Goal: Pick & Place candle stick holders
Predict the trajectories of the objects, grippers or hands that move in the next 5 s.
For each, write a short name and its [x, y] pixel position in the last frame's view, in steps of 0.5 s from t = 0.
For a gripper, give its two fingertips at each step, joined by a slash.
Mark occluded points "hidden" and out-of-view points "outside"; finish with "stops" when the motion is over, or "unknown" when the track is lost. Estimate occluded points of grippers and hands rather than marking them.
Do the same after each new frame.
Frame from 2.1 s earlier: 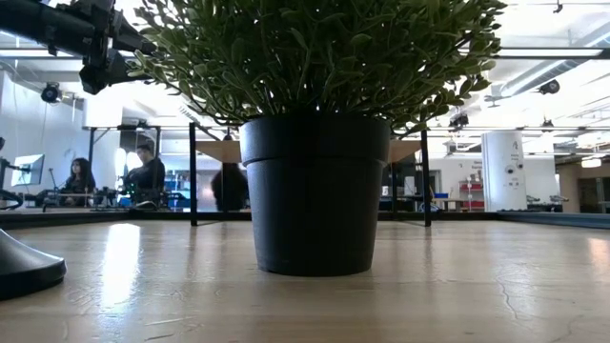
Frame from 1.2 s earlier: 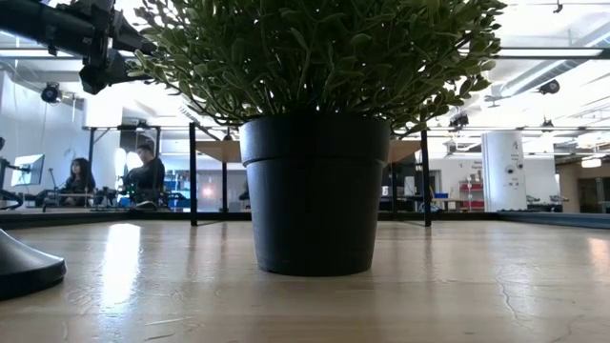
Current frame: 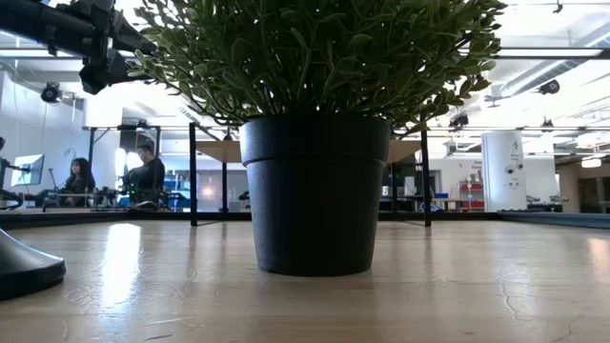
left gripper: [178, 57]/[159, 78] [178, 57]/[159, 78] [177, 29]/[167, 56] outside outside outside outside outside outside outside outside

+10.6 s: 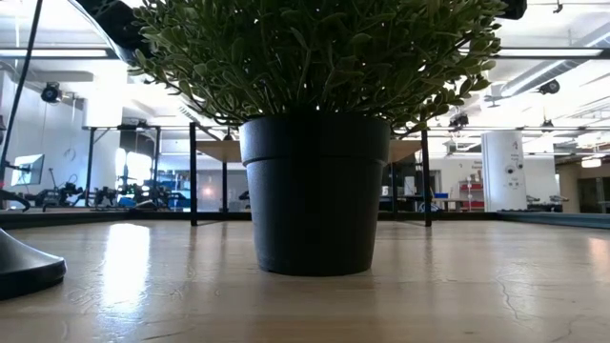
black candlestick holder: [26, 267] [26, 267] [26, 267] [26, 267] [26, 267] [26, 267] [26, 267] [26, 267] [26, 267] [26, 267] [7, 232]
left gripper: outside outside outside outside outside outside outside outside [25, 153]/[0, 135] [0, 148]/[0, 141] [0, 103]/[0, 95]

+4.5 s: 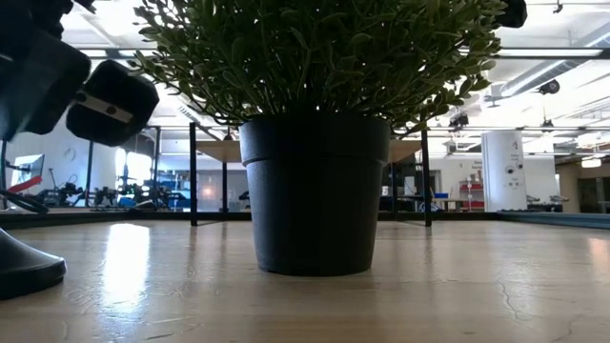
black candlestick holder: [26, 267] [7, 232] hidden hidden hidden hidden hidden hidden hidden hidden hidden
left gripper: [0, 148]/[0, 141] [0, 103]/[0, 95] outside outside outside outside outside outside outside outside outside

